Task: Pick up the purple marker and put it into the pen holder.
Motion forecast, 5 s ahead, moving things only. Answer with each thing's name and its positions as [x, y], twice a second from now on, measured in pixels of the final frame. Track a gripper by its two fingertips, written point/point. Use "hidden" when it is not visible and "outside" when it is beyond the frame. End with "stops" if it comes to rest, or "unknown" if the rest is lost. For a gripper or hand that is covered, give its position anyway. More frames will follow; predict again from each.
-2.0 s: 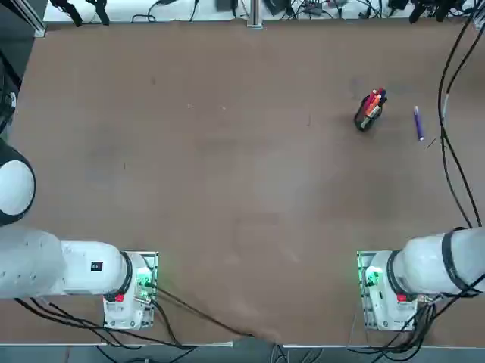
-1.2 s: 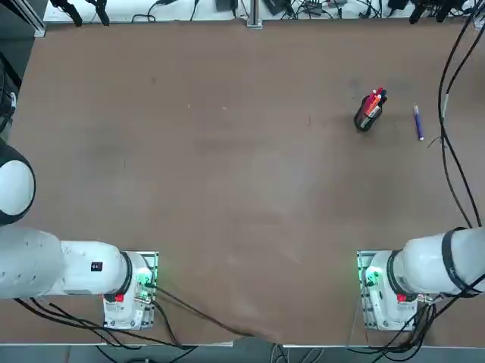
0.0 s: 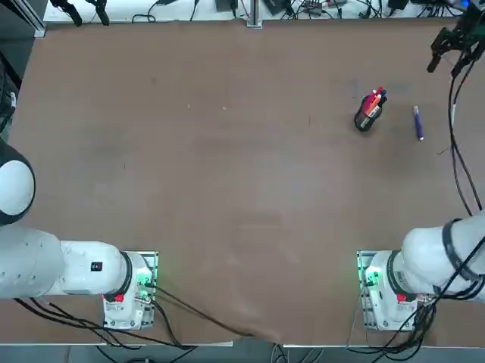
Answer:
purple marker: [418, 123] [418, 123] [418, 123] [418, 123] [418, 123] [418, 123] [418, 123] [418, 122] [423, 115] [427, 84] [405, 73]
right gripper: [430, 71]/[453, 76] [415, 86]/[436, 90] [412, 98]/[432, 102] [411, 104]/[430, 108] [409, 108]/[426, 111] [407, 111]/[423, 114] [409, 111]/[422, 113] [412, 111]/[421, 112] [419, 104]/[427, 106] [424, 73]/[432, 76] [404, 63]/[412, 65]

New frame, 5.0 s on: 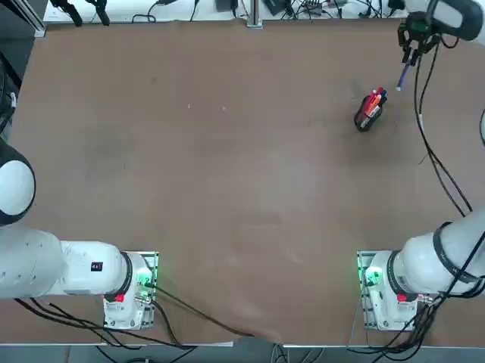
purple marker: [405, 73] [404, 76] [402, 79] [395, 86] [388, 92] [381, 99] [377, 106] [371, 117] stops
right gripper: [404, 63]/[412, 65] [406, 65]/[414, 68] [407, 67]/[415, 72] [402, 75]/[408, 80] [394, 83]/[400, 88] [388, 89]/[394, 93] [383, 94]/[390, 98] [374, 97]/[390, 101] [372, 93]/[389, 98] [376, 81]/[395, 86] [381, 70]/[402, 75]

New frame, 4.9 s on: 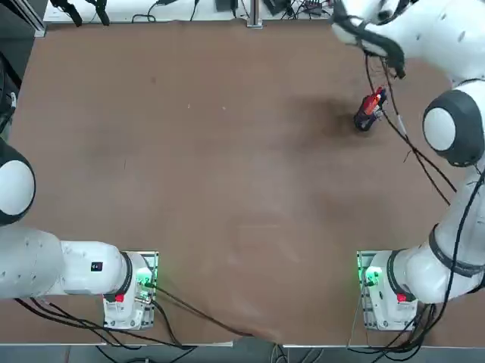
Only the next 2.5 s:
right gripper: [379, 73]/[400, 77] [386, 64]/[409, 67] [393, 54]/[418, 58] [398, 46]/[424, 48] [401, 38]/[427, 37] [403, 32]/[430, 30]

